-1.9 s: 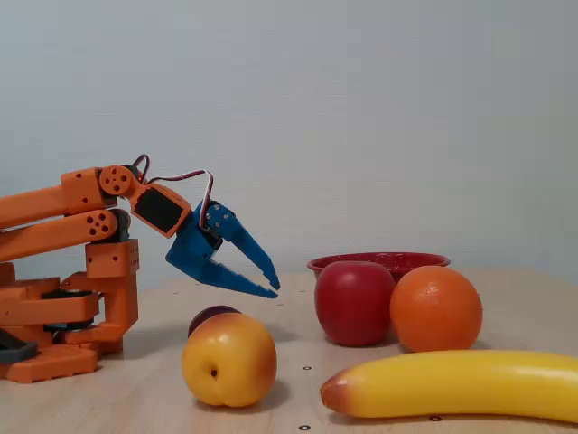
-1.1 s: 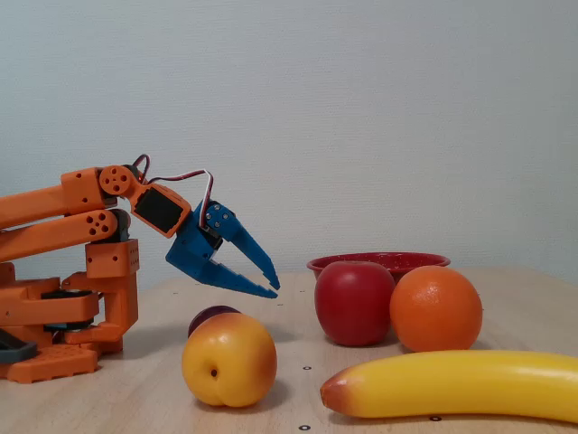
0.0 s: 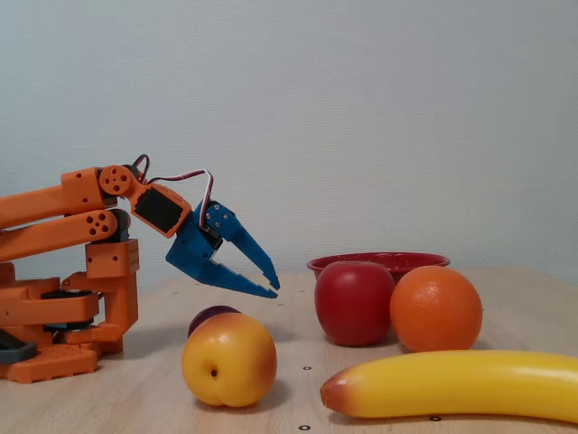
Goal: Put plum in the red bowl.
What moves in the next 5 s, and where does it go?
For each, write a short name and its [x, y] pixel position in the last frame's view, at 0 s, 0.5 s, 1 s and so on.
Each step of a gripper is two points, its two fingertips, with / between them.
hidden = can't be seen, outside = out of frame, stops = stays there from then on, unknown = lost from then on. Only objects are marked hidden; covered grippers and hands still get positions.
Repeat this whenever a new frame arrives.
gripper: [266, 331]/[266, 331] [266, 331]/[266, 331] [241, 330]/[241, 330] [248, 238]/[248, 238] [206, 253]/[206, 253] [172, 284]/[221, 280] [150, 309]/[225, 309] [163, 325]/[245, 321] [164, 331]/[247, 327] [162, 346]/[244, 340] [170, 354]/[252, 346]

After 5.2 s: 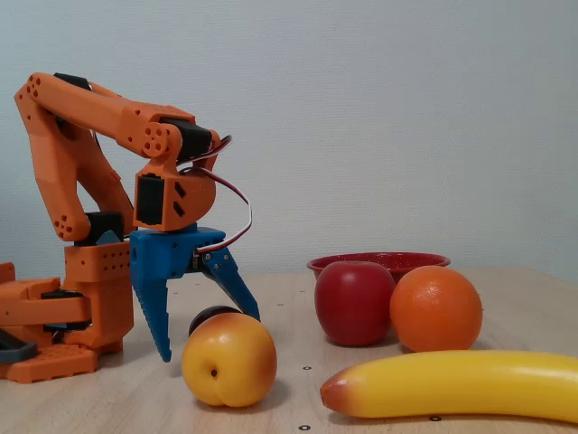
dark purple plum: [219, 335] [219, 335] [212, 338] [213, 327] [226, 276] [269, 235] [313, 193] [346, 197] [370, 230] [384, 259] [393, 276]
gripper: [166, 356]/[249, 349] [171, 357]/[252, 349] [175, 362]/[240, 355] [169, 357]/[231, 351] [183, 296]/[247, 292] [229, 248]/[288, 240] [305, 203]/[342, 181] [333, 207]/[361, 182] [358, 253]/[385, 230] [369, 284]/[394, 263] [364, 281]/[399, 253]

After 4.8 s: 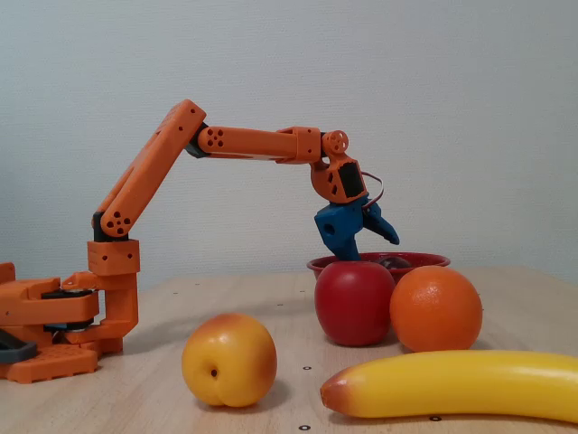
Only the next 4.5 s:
gripper: [364, 281]/[399, 253] [356, 278]/[392, 253] [366, 235]/[381, 223] [356, 204]/[356, 204] [328, 179]/[328, 179] [253, 183]/[253, 183] [221, 229]/[221, 229] [277, 301]/[277, 301] [265, 335]/[265, 335] [265, 334]/[265, 334]

